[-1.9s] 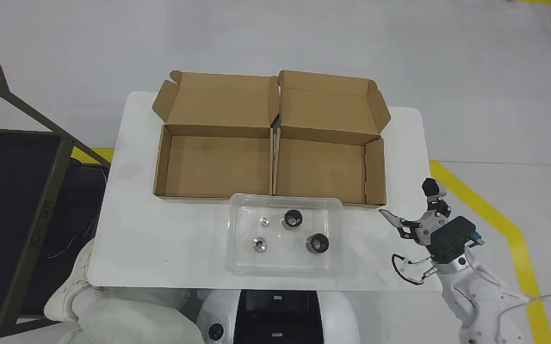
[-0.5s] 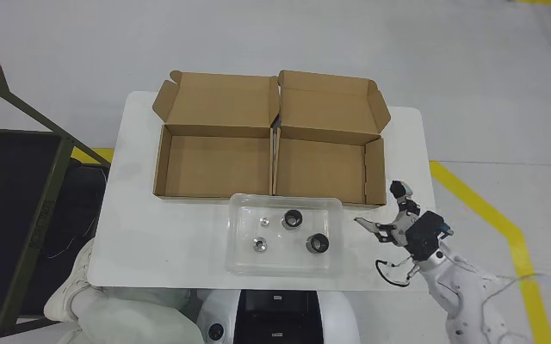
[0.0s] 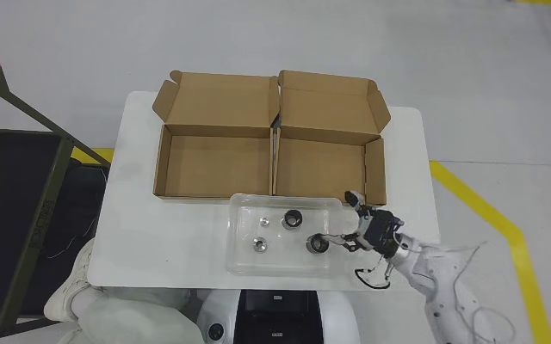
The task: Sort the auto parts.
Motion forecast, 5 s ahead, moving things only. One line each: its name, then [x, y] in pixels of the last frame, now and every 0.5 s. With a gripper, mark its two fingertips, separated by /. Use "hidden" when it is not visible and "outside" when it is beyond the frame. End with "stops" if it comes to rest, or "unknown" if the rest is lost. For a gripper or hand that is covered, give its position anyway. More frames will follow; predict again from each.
dark metal cylindrical bushing: [317, 243] [317, 243] [317, 243] [317, 243] [317, 243] [317, 243] [317, 242] [315, 234] [311, 223] [304, 207] [306, 179]
robot's right gripper: [321, 239]/[347, 191] [297, 268]/[307, 211] [307, 262]/[313, 206] [315, 266]/[315, 211] [318, 267]/[314, 215] [318, 268]/[310, 222] [316, 256]/[311, 227] [311, 244]/[308, 223] [310, 237]/[309, 215] [300, 219]/[304, 195] [298, 187]/[308, 163]

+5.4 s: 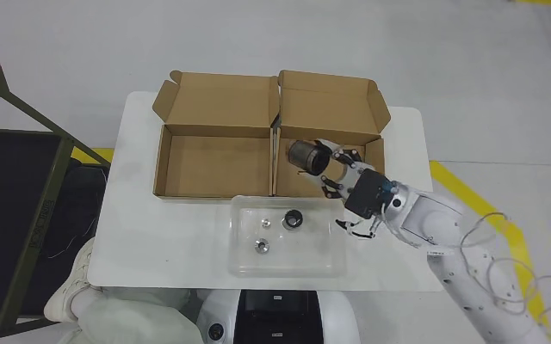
dark metal cylindrical bushing: [308, 157] [310, 150] [306, 156] [306, 162] [304, 169] [298, 170] stops
robot's right gripper: [299, 169]/[314, 143] [301, 164]/[318, 136] [297, 171]/[313, 143] [297, 173]/[309, 150] [298, 175]/[308, 157] [290, 174]/[299, 158] [286, 175]/[296, 155] [284, 172]/[308, 130] [283, 196]/[304, 144] [288, 227]/[302, 171] [288, 227]/[302, 171]

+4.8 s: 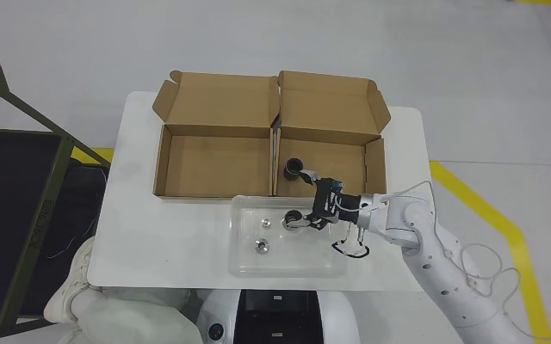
dark metal cylindrical bushing: [293, 220] [293, 220] [293, 220] [293, 220] [293, 220] [292, 221] [291, 222] [287, 215] [286, 189] [301, 176] [320, 167]
robot's right gripper: [288, 227]/[302, 171] [286, 247]/[292, 188] [293, 265]/[290, 208] [296, 257]/[296, 204] [293, 250]/[295, 201] [290, 247]/[292, 204] [288, 233]/[289, 212] [284, 228]/[287, 205] [278, 205]/[285, 181] [292, 174]/[304, 147] [319, 172]/[336, 145]

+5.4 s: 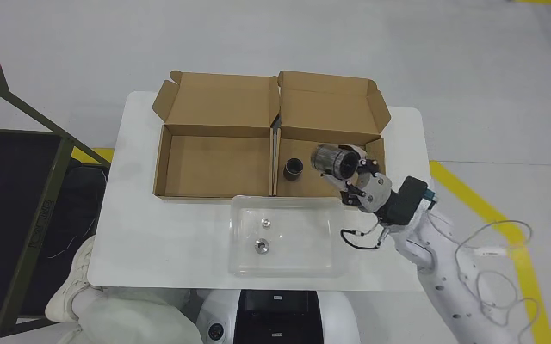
dark metal cylindrical bushing: [335, 161] [327, 161] [320, 167] [317, 170] [316, 168] [318, 168] [319, 170] [319, 170] hidden [319, 170] [319, 170]
robot's right gripper: [323, 172]/[340, 147] [313, 172]/[326, 151] [310, 175]/[322, 159] [309, 177]/[321, 163] [306, 175]/[318, 160] [310, 175]/[320, 161] [306, 182]/[326, 153] [296, 178]/[320, 136] [279, 203]/[296, 148] [272, 236]/[281, 175] [269, 252]/[274, 192]

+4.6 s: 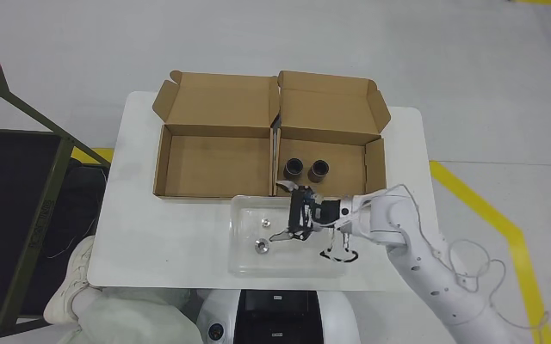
small silver fitting with translucent cap: [266, 224] [266, 224] [266, 224] [266, 224] [266, 224] [266, 224] [266, 223] [266, 223] [263, 211] [263, 181] [276, 157]
robot's right gripper: [272, 242]/[279, 181] [268, 254]/[273, 195] [267, 254]/[273, 197] [265, 253]/[273, 198] [262, 244]/[268, 201] [264, 236]/[268, 209] [263, 234]/[268, 209] [262, 222]/[263, 219] [259, 210]/[259, 208] [261, 181]/[262, 179] [276, 160]/[278, 157]

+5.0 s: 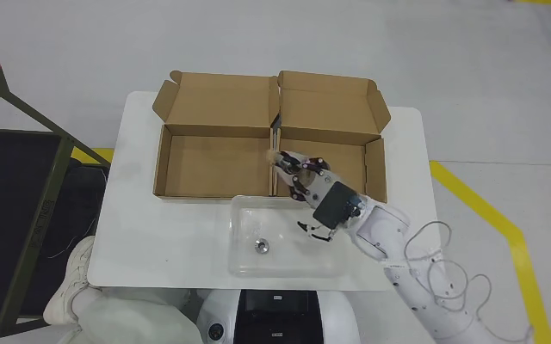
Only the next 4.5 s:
small silver fitting with translucent cap: [276, 157] [300, 157] [308, 158] [288, 161] [257, 165] [235, 170] [221, 167] [216, 169] [214, 174] hidden
robot's right gripper: [276, 160]/[278, 157] [307, 160]/[309, 157] [316, 162]/[318, 159] [279, 167]/[281, 164] [257, 166]/[258, 163] [232, 169]/[233, 167] [216, 166]/[217, 164] [213, 167]/[214, 165] [209, 181]/[209, 179] [208, 190]/[212, 171]

